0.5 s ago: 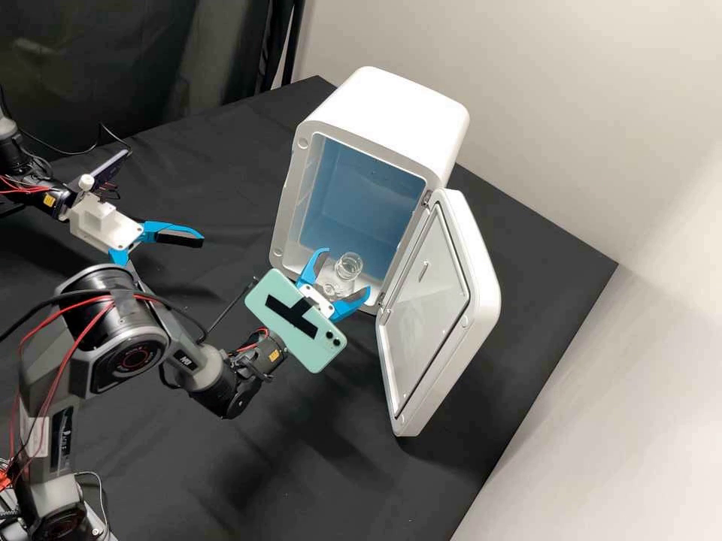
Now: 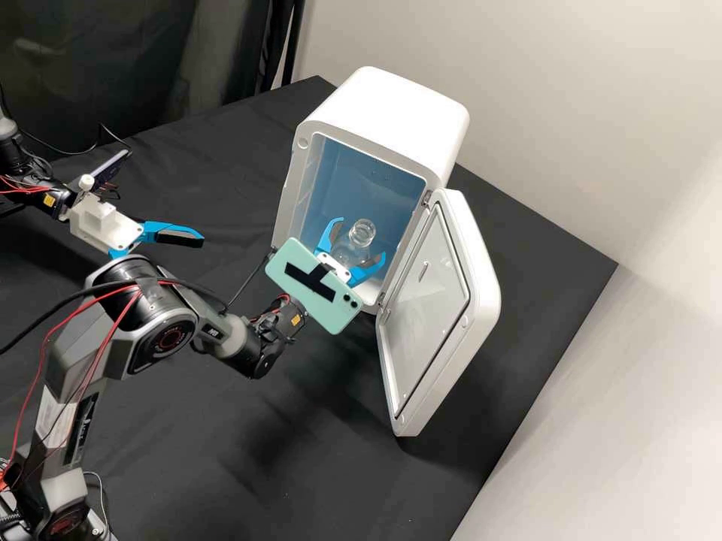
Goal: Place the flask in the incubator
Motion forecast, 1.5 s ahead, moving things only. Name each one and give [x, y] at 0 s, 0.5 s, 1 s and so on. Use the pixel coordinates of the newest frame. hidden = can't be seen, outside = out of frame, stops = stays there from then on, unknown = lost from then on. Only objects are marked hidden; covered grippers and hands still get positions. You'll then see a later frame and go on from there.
clear glass flask: [351, 250] [355, 237] [369, 221] [373, 209]
robot's right gripper: [365, 264] [371, 253] [384, 236] [387, 225]

